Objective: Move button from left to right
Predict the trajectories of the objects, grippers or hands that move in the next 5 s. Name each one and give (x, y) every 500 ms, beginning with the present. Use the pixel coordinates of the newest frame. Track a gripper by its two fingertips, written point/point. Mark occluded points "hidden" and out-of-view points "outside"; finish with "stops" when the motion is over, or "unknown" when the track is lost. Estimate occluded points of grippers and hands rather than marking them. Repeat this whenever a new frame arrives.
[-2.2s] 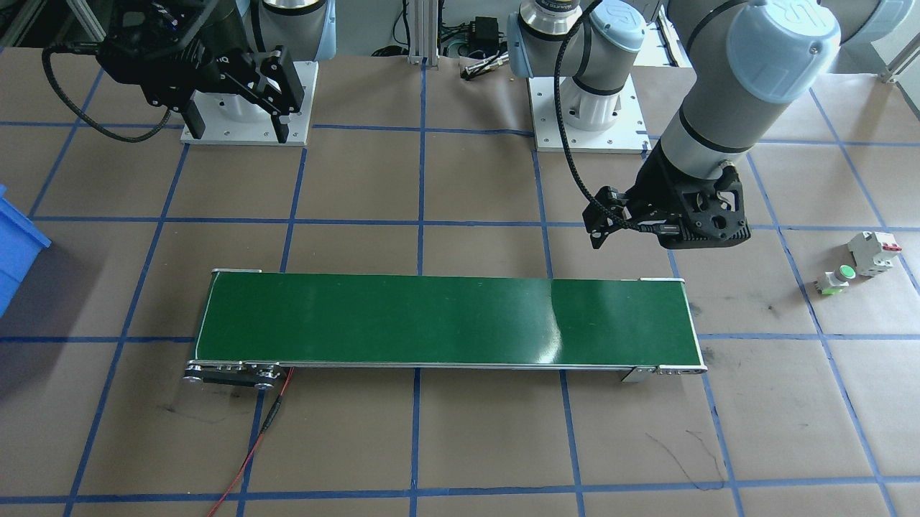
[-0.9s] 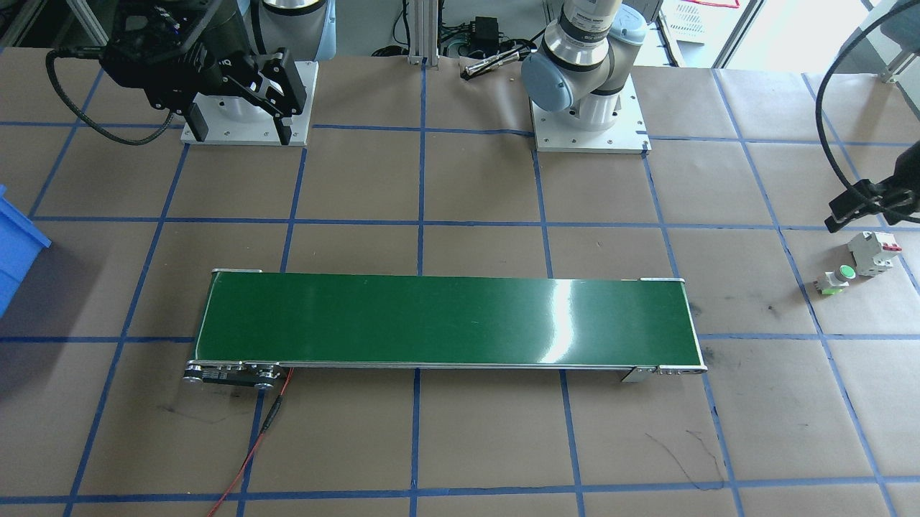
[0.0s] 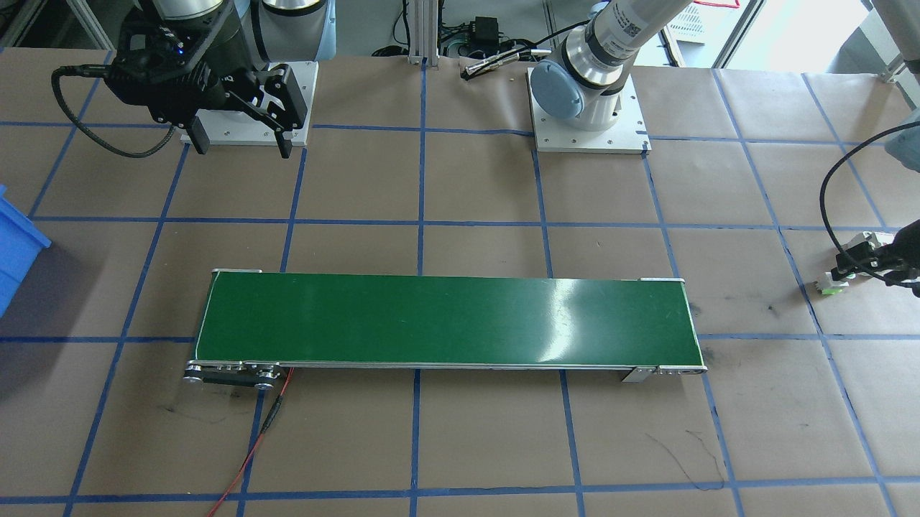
green push button: (835, 280) (835, 280) (836, 280) (839, 281) (842, 282) (800, 294) (724, 314) (666, 325) (641, 324) (615, 322) (579, 321)
left gripper: (201, 152)/(286, 157) (201, 153)/(286, 157) (201, 154)/(286, 158) (201, 154)/(285, 159) (200, 155)/(285, 160) (200, 156)/(285, 161) (200, 157)/(285, 162) (200, 159)/(284, 164) (199, 163)/(283, 167) (199, 167)/(282, 171) (220, 205)/(300, 201)
right gripper: (832, 279)/(871, 280) (825, 282)/(864, 283) (820, 285)/(860, 285) (823, 286)/(860, 289) (827, 288)/(860, 293) (782, 298)/(816, 307) (702, 315)/(741, 328) (646, 322)/(690, 339) (632, 310)/(683, 330) (619, 298)/(675, 320) (617, 279)/(678, 296)

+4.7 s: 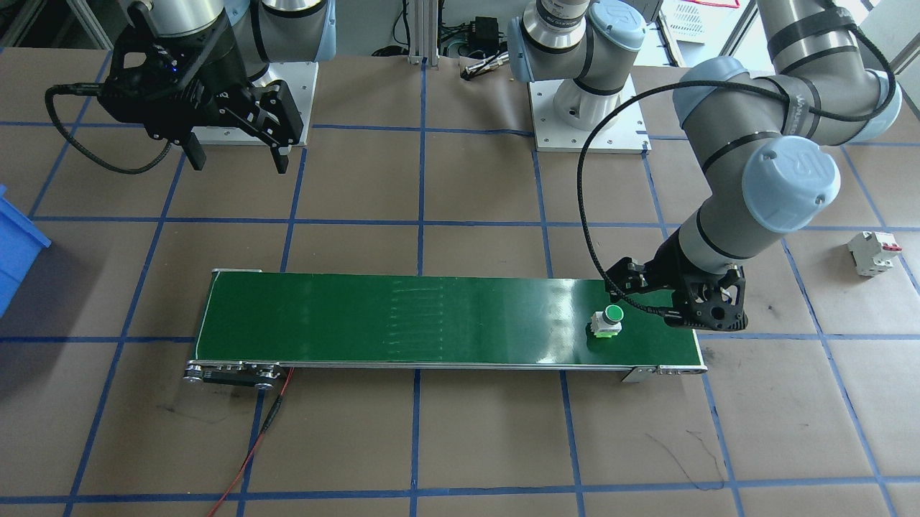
green push button: (607, 322) (565, 321) (524, 320) (483, 319) (446, 319) (400, 319) (352, 319) (302, 318) (244, 312) hidden hidden
left gripper: (198, 168)/(282, 172) (231, 224)/(310, 216) (264, 280)/(338, 259) (295, 333)/(366, 300) (301, 341)/(375, 303) (299, 339)/(363, 308) (295, 336)/(347, 315) (285, 332)/(326, 319) (226, 324)/(271, 312) outside outside
right gripper: (614, 294)/(673, 317) (619, 271)/(681, 285) (625, 247)/(690, 253) (630, 223)/(699, 222) (637, 204)/(706, 201) stops

